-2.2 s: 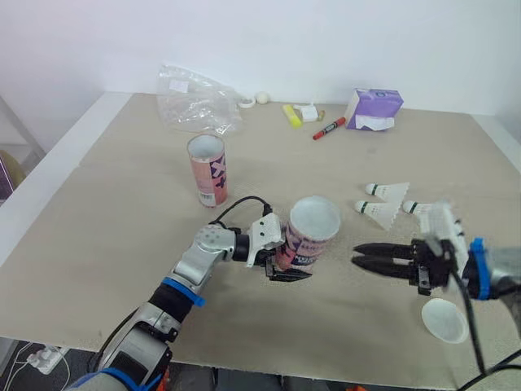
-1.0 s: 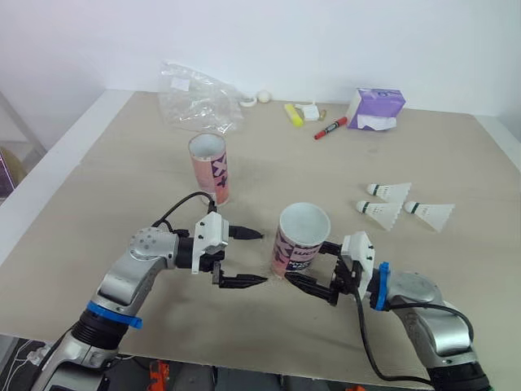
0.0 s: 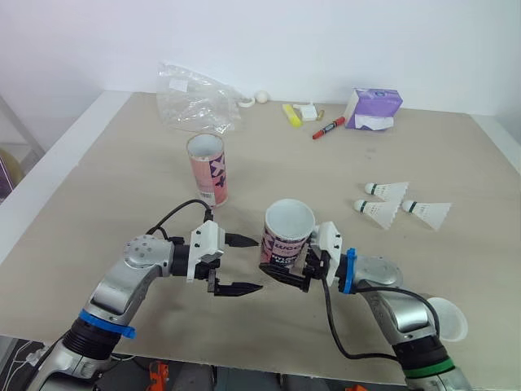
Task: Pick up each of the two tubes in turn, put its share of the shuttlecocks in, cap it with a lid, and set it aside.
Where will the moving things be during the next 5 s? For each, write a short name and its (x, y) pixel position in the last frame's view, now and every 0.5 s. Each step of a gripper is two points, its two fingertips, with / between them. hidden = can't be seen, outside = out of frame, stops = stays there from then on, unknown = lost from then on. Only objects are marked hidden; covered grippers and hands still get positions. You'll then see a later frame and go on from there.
pink tube with white cap and lettering: (286, 236) (284, 237) (283, 237) (284, 234) (323, 227) (425, 241) (505, 253) (503, 253) stops
left gripper: (264, 286)/(260, 244) (263, 286)/(259, 244) (263, 285)/(259, 243) (263, 284)/(259, 243) (265, 283)/(260, 241) (271, 283)/(266, 241) (275, 283)/(270, 241) (273, 283)/(268, 241) (273, 284)/(268, 242) (271, 275)/(264, 236) (260, 254)/(246, 222)
right gripper: (259, 266)/(275, 234) (256, 266)/(273, 234) (253, 267)/(270, 235) (256, 261)/(273, 232) (286, 251)/(305, 224) (399, 245)/(420, 227) (487, 242)/(510, 229) (476, 249)/(507, 234) (473, 258)/(511, 240) (438, 261)/(474, 239) (378, 255)/(405, 228)

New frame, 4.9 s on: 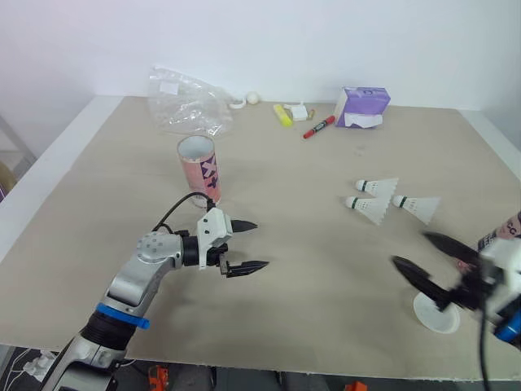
pink tube with purple crosses: (208, 170) (208, 170) (208, 170) (208, 169) (212, 167) (216, 165) (226, 172) (240, 185) (256, 203) (274, 224) (284, 237)
left gripper: (269, 262)/(258, 226) (224, 219)/(195, 203) (225, 208)/(196, 193) (227, 196)/(198, 183) (231, 193)/(202, 179) (236, 191)/(206, 178) (241, 199)/(216, 183) (246, 213)/(229, 192) (251, 232)/(239, 207) (255, 253)/(249, 225) (257, 266)/(255, 235)
right gripper: (392, 258)/(422, 233) (325, 243)/(339, 210) (323, 241)/(338, 209) (322, 239)/(337, 208) (319, 239)/(334, 207) (315, 239)/(330, 207) (315, 241)/(330, 208) (317, 245)/(333, 211) (321, 250)/(338, 215) (326, 256)/(344, 221) (348, 244)/(372, 219)

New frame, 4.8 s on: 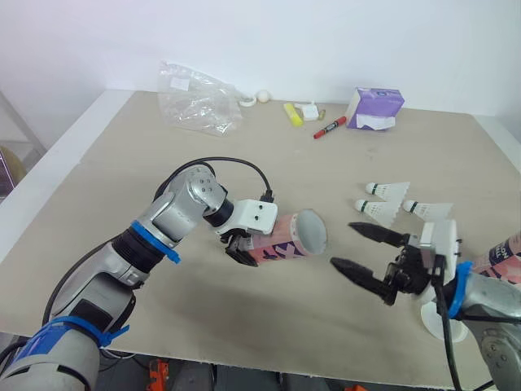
white shuttlecock: (379, 213) (379, 213) (379, 213) (379, 210) (373, 186) (354, 197) (327, 214) hidden hidden hidden hidden
right gripper: (330, 260)/(348, 224) (375, 221)/(409, 211) (366, 218)/(396, 210) (366, 213)/(388, 211) (363, 197)/(377, 192) (350, 215)/(359, 206) (326, 233)/(333, 224) (314, 239)/(325, 182) (353, 226)/(373, 191) (391, 212)/(420, 200) (405, 208)/(438, 204)

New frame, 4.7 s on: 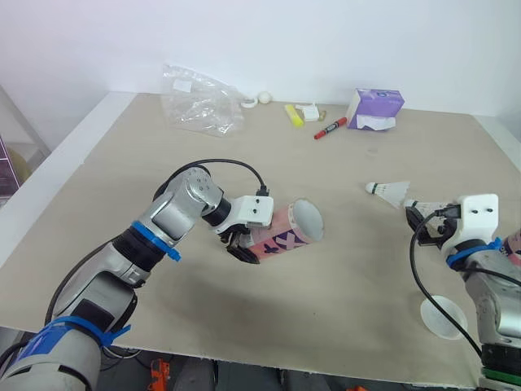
white shuttlecock: (430, 213) (428, 212) (427, 211) (431, 210) (437, 208) (439, 155) (340, 192) (318, 200) (306, 208) (299, 213) (299, 213)
right gripper: (406, 207)/(440, 204) (404, 209)/(436, 205) (402, 210)/(433, 206) (408, 210)/(432, 206) (420, 208)/(433, 205) (422, 162)/(432, 159) (334, 211)/(345, 202) (320, 213)/(332, 203) (353, 201)/(378, 182) (372, 192)/(402, 172) (370, 190)/(394, 178)

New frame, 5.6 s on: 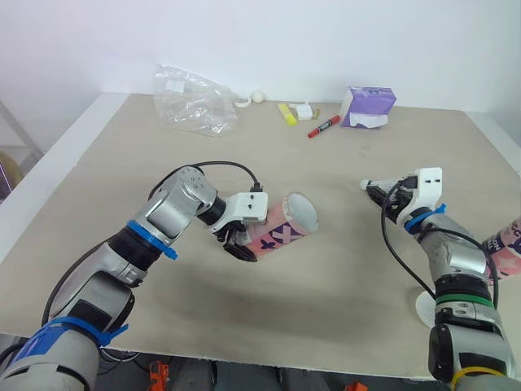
white shuttlecock: (383, 188) (388, 187) (361, 169) (328, 195) (314, 203) (301, 210) hidden hidden hidden hidden (286, 210)
right gripper: (367, 187)/(383, 184) (374, 187)/(383, 185) (350, 184)/(359, 178) (321, 214)/(330, 204) (322, 210)/(328, 195) (324, 206)/(327, 185) (309, 210)/(311, 193) (290, 215)/(292, 206) (284, 216)/(285, 211) (295, 211)/(296, 206) (306, 206)/(307, 200)

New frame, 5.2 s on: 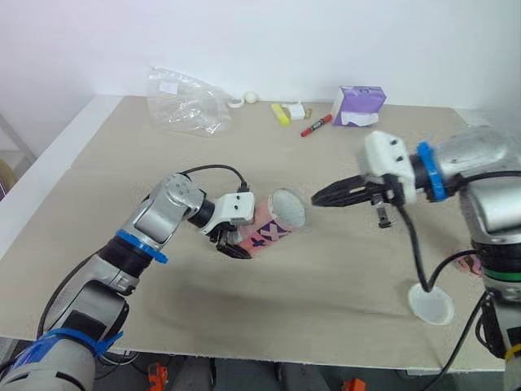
pink tube with purple crosses: (271, 222) (265, 224) (288, 235) (296, 239) (296, 238) (296, 238) (296, 237) stops
white shuttlecock: (286, 210) (270, 207) (291, 218) (299, 226) (299, 224) (299, 223) (299, 222) hidden hidden hidden hidden
round white lid: (444, 318) (444, 318) (444, 318) (444, 318) (444, 318) (443, 313) (434, 315) (384, 274) (324, 223) (308, 213) (305, 213)
left gripper: (252, 257)/(247, 226) (271, 261)/(264, 231) (300, 271)/(293, 239) (301, 275)/(296, 243) (301, 275)/(295, 243) stops
right gripper: (311, 204)/(312, 198) (335, 222)/(335, 218) (379, 275)/(379, 257) (425, 300)/(422, 258) (435, 310)/(428, 268) (431, 302)/(428, 285) (424, 298)/(424, 291) (374, 257)/(373, 252) (313, 207)/(311, 202) (296, 198)/(295, 193) (293, 199)/(292, 194)

